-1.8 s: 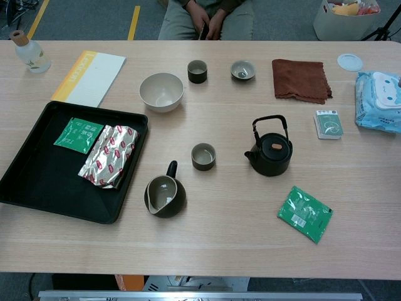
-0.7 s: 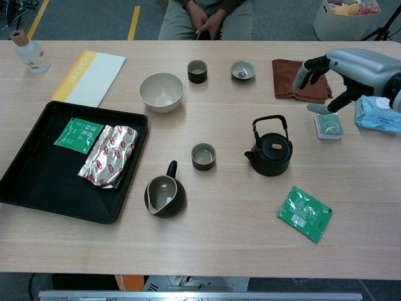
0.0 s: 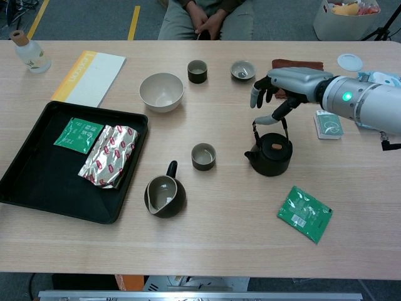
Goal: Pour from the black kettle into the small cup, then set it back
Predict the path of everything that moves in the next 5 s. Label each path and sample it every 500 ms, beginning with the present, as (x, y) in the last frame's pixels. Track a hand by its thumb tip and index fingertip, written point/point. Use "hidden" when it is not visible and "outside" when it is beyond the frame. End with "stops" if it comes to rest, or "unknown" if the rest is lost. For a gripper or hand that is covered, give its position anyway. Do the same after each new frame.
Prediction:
black kettle: (271, 151) (271, 151) (273, 153) (278, 157) (279, 159) (279, 159) (279, 159) (279, 158) (280, 156) (279, 151) (276, 143)
robot hand: (255, 121)/(253, 107) (254, 132)/(254, 120) (255, 137)/(257, 126) (259, 136)/(265, 127) (265, 139)/(272, 129) (269, 146)/(276, 133) (270, 146)/(278, 137) (272, 143)/(280, 138) (272, 140)/(280, 137) (270, 132)/(279, 130) (267, 119)/(277, 119)
human hand on the right: (195, 32)/(211, 38) (197, 32)/(212, 38) (212, 33)/(217, 39) stops

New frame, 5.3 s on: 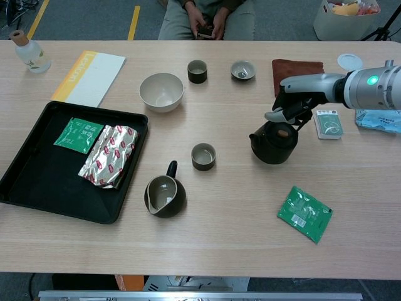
black kettle: (276, 139) (279, 131) (278, 120) (267, 115) (255, 117) (246, 118) (238, 120) (234, 121) (231, 120) (227, 120) (224, 119)
robot hand: (266, 116)/(276, 115) (271, 102)/(281, 103) (271, 90)/(280, 93) (257, 88)/(267, 89) (242, 93)/(252, 92) (229, 99)/(239, 98) (217, 107)/(227, 105) (210, 116)/(219, 112) (205, 123)/(214, 117) (202, 129)/(211, 122) (201, 130)/(210, 124)
human hand on the left: (205, 24)/(197, 35) (206, 20)/(198, 31) (207, 14)/(200, 26) (207, 16)/(199, 28) (206, 20)/(197, 31) (205, 21)/(197, 32) stops
human hand on the right: (212, 35)/(216, 39) (215, 27)/(217, 35) (219, 18)/(219, 30) (218, 21)/(218, 31) (216, 26)/(216, 34) stops

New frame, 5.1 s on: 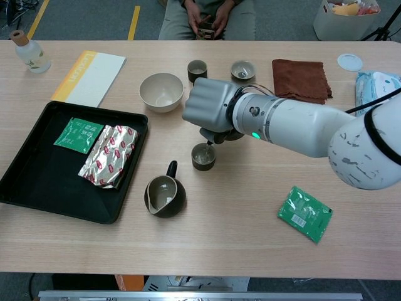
black kettle: (224, 119) (223, 120) (225, 127) (246, 134) (266, 142) (274, 148) (275, 153) stops
robot hand: (200, 130)/(209, 124) (200, 131)/(208, 125) (199, 131)/(209, 126) (226, 122)/(235, 119) (248, 127)/(257, 123) (259, 135)/(267, 129) (261, 139)/(269, 134) (262, 141)/(270, 135) (263, 141)/(270, 134) (268, 147)/(264, 131) (276, 150)/(261, 121)

